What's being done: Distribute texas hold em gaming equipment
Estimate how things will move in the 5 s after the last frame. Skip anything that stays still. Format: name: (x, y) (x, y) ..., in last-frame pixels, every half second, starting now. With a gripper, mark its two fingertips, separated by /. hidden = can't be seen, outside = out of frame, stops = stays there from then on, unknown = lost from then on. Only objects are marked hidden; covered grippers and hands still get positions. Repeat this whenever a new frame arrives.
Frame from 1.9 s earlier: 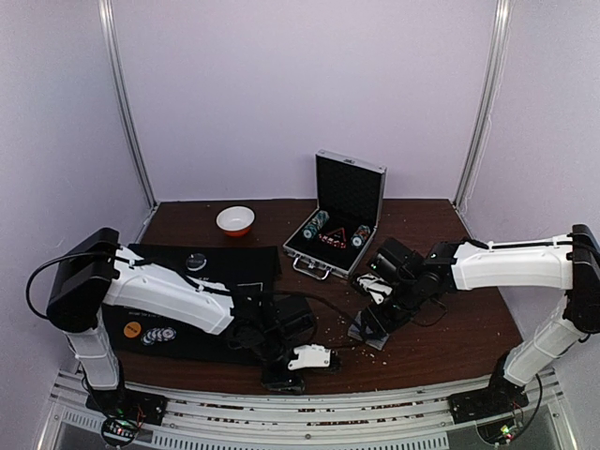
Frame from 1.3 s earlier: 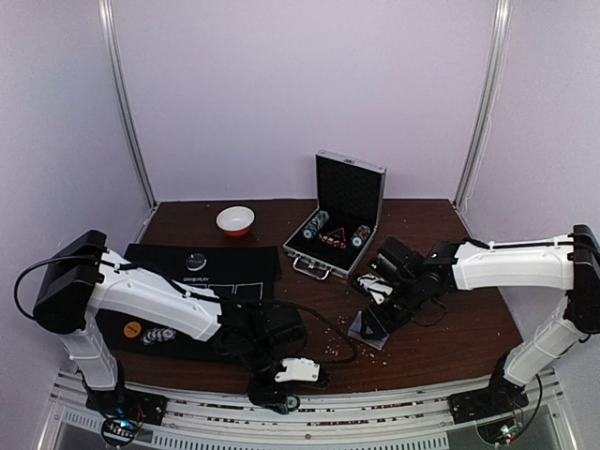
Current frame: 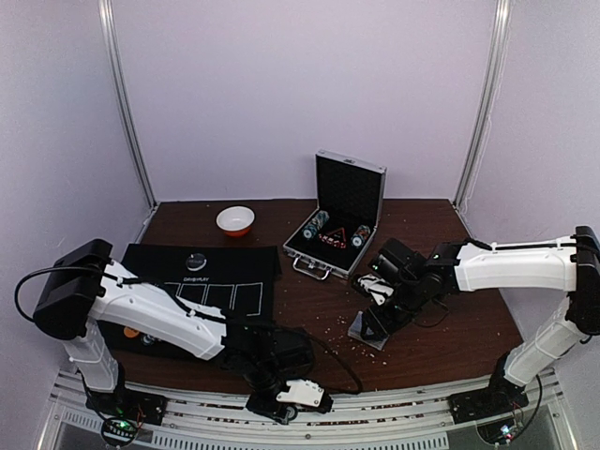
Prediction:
blue and white poker chip: (289, 413) (288, 399) (288, 397) (288, 397) (288, 397) (223, 333) (160, 280) (150, 323) (151, 333) stops
left gripper: (282, 422)/(293, 409) (277, 380)/(284, 373) (276, 388)/(283, 380) (281, 399)/(294, 395) (283, 401)/(294, 397) (219, 336)/(224, 331) (155, 283)/(155, 277) (143, 324)/(146, 319) (142, 335)/(146, 328) (137, 337)/(144, 323) (125, 306)/(135, 287)
right gripper: (363, 337)/(380, 340) (362, 333)/(379, 337) (357, 327)/(376, 331) (359, 329)/(378, 333) (360, 330)/(378, 334) (354, 322)/(372, 326) (350, 313)/(367, 317) (355, 309)/(371, 312) stops

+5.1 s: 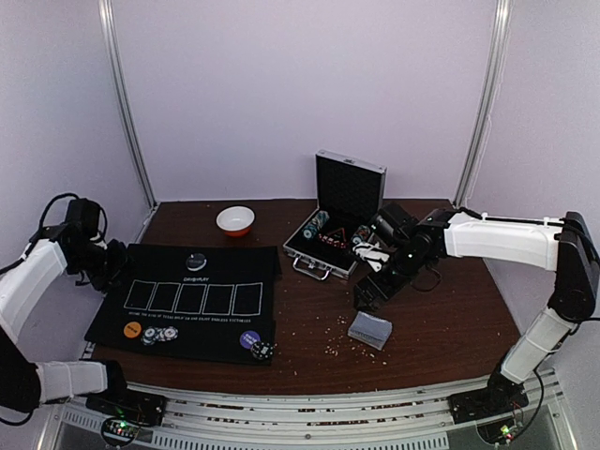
deck of blue-backed cards: (369, 331) (369, 331) (369, 331) (369, 329) (364, 325) (325, 273) (304, 263) (300, 266) (299, 267) (297, 270) (298, 277)
blue-backed playing card: (370, 328) (370, 328) (370, 328) (369, 326) (364, 322) (325, 270) (304, 260) (300, 263) (299, 264) (296, 268) (297, 275)
left gripper: (120, 286)/(130, 265) (180, 245)/(184, 229) (213, 223)/(213, 211) (218, 222)/(218, 212) (221, 224)/(221, 217) (260, 234)/(260, 230) (280, 245)/(279, 237) (286, 256)/(286, 240) (288, 269)/(292, 245) (291, 273)/(294, 251) (294, 271)/(293, 256)
right gripper: (356, 307)/(373, 310) (356, 322)/(374, 332) (356, 332)/(377, 346) (357, 333)/(377, 346) (355, 329)/(374, 343) (320, 280)/(336, 290) (306, 272)/(320, 280) (304, 276)/(319, 283) (302, 277)/(317, 284) (301, 282)/(316, 287) (300, 291)/(314, 295)

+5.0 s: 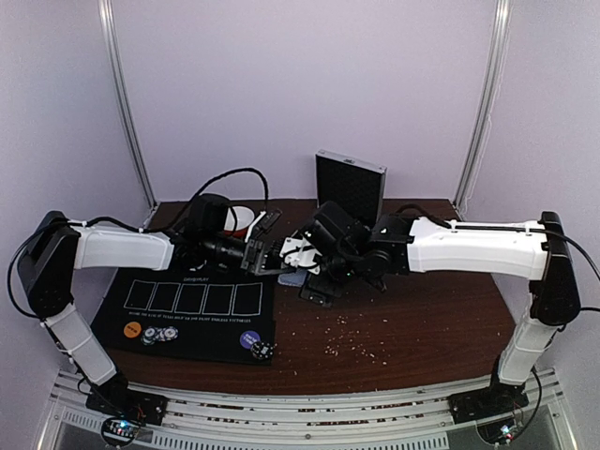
left gripper: (294, 271)/(292, 256) (292, 269)/(292, 255) (292, 270)/(292, 256) (292, 269)/(293, 258) (292, 269)/(293, 260) (289, 266)/(290, 258) (282, 260)/(283, 253) (277, 257)/(278, 251) (276, 259)/(278, 254) (277, 261)/(279, 256) (279, 262)/(281, 257)

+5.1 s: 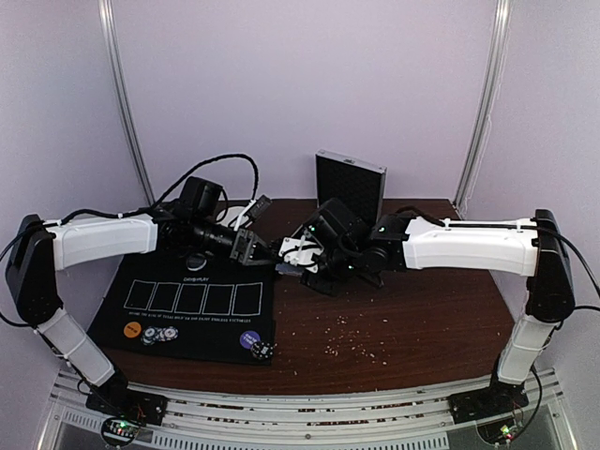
deck of blue-backed cards: (295, 270) (296, 268) (296, 268) (297, 268) (306, 266) (314, 261) (317, 260) (319, 260) (323, 260) (323, 267) (323, 267)
blue-backed playing card: (293, 267) (294, 266) (294, 265) (294, 263) (289, 251) (270, 246) (249, 279) (232, 314) (220, 314) (151, 278) (117, 301)
blue-backed playing card: hidden hidden hidden hidden (306, 264) (314, 259) (317, 258) (319, 258) (323, 258) (323, 265) (323, 265)
left gripper: (279, 262)/(281, 258) (280, 262)/(281, 259) (280, 262)/(281, 260) (281, 261)/(282, 258) (274, 252)/(274, 249) (254, 248)/(254, 245) (233, 278)/(234, 274) (216, 311)/(218, 307) (205, 312)/(207, 308) (142, 284)/(142, 280) (111, 307)/(111, 303)
right gripper: (301, 281)/(315, 285) (303, 280)/(317, 283) (304, 279)/(318, 283) (305, 279)/(319, 283) (312, 278)/(325, 282) (322, 270)/(333, 275) (325, 269)/(336, 275) (326, 269)/(338, 275) (330, 269)/(341, 275) (330, 276)/(342, 281) (330, 276)/(342, 281)

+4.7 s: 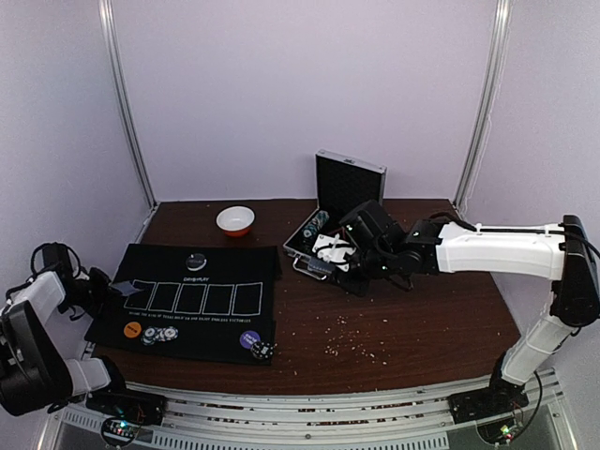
deck of blue-backed cards: (323, 267) (323, 267) (323, 267) (323, 267) (312, 260) (297, 250) (282, 245) (274, 251) stops
blue-backed playing card: (125, 288) (112, 311) (108, 319) stops
blue-backed playing card: (323, 265) (323, 265) (323, 265) (323, 265) (312, 258) (296, 248) (281, 243) (273, 249) stops
left gripper: (116, 294)/(116, 291) (107, 316)/(107, 313) (103, 325)/(104, 320) (100, 330)/(106, 316) (146, 300)/(150, 287) (206, 260)/(208, 250) (252, 231)/(252, 223) (259, 236)/(259, 225) (266, 242)/(266, 232) stops
right gripper: (330, 276)/(342, 281) (330, 276)/(342, 281) (330, 276)/(342, 281) (330, 276)/(342, 281) (318, 269)/(330, 274) (301, 260)/(313, 265) (286, 257)/(298, 261) (280, 261)/(292, 266) stops

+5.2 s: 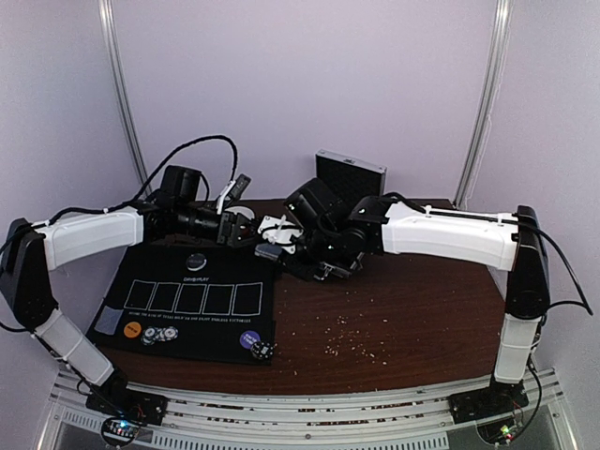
deck of blue-backed cards: (273, 252) (273, 252) (273, 252) (273, 254) (297, 249) (320, 243) (325, 241) (335, 243) (344, 245) stops
blue-backed playing card: (272, 250) (271, 249) (267, 248) (265, 249) (256, 246) (254, 249) (291, 285) (295, 329) (299, 342) stops
left gripper: (265, 242)/(266, 232) (265, 243)/(265, 239) (260, 239)/(260, 234) (256, 236)/(256, 229) (246, 238)/(246, 232) (243, 245)/(243, 240) (282, 278)/(284, 274) (289, 318)/(293, 315) (295, 330)/(300, 328) (299, 334)/(305, 334) (295, 332)/(303, 332)
right gripper: (279, 262)/(292, 266) (279, 262)/(292, 266) (279, 262)/(292, 266) (279, 263)/(292, 268) (303, 258)/(316, 263) (325, 254)/(337, 258) (331, 252)/(343, 256) (341, 253)/(353, 258) (351, 256)/(363, 261) stops

